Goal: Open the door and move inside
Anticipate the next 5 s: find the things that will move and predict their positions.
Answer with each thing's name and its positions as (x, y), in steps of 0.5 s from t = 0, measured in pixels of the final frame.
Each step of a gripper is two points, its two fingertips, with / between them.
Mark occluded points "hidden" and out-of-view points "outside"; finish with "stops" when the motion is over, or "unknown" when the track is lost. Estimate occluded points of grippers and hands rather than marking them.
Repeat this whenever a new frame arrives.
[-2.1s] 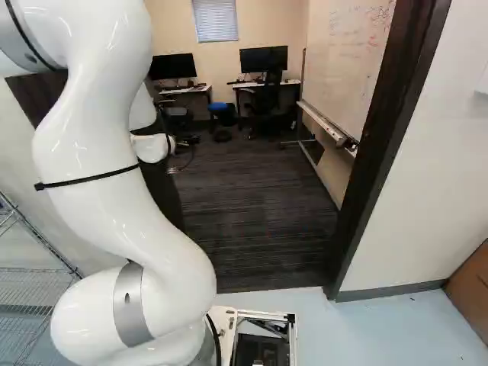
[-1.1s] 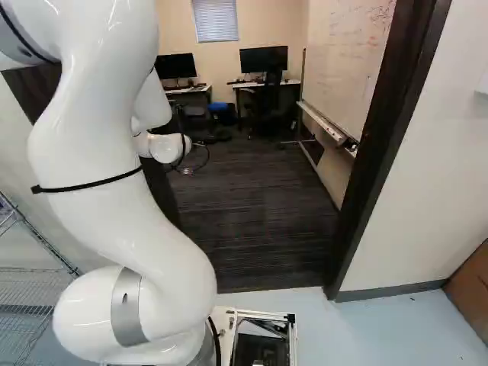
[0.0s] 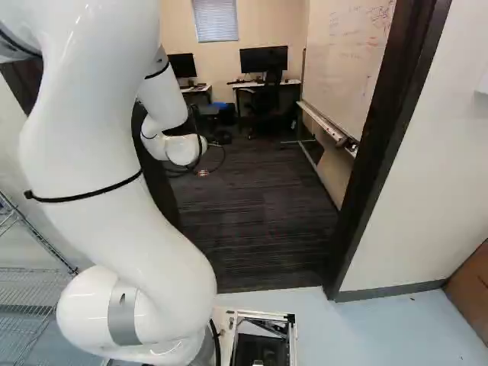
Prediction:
black robot gripper: (190, 111)/(200, 111) (197, 110)/(206, 111) (204, 110)/(214, 111) (211, 111)/(221, 112) (214, 113)/(224, 113) (212, 115)/(222, 116) (210, 118)/(221, 118) (207, 122)/(218, 122) (200, 132)/(212, 133) (192, 142)/(205, 143) (191, 143)/(204, 144)

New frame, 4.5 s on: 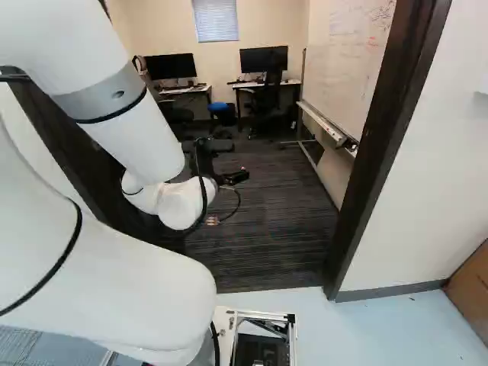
dark wooden door: (131, 126) (130, 127) (128, 128) (121, 133) (112, 139) (103, 145) (88, 156) (75, 172) (63, 189) (54, 205) (43, 224)

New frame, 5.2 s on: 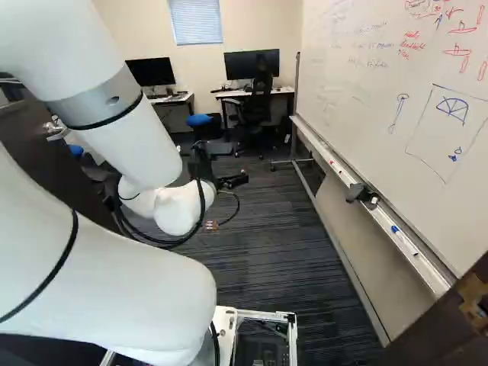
dark wooden door: (39, 233) (27, 255) (22, 281) (17, 308) (11, 336) hidden hidden hidden hidden hidden hidden

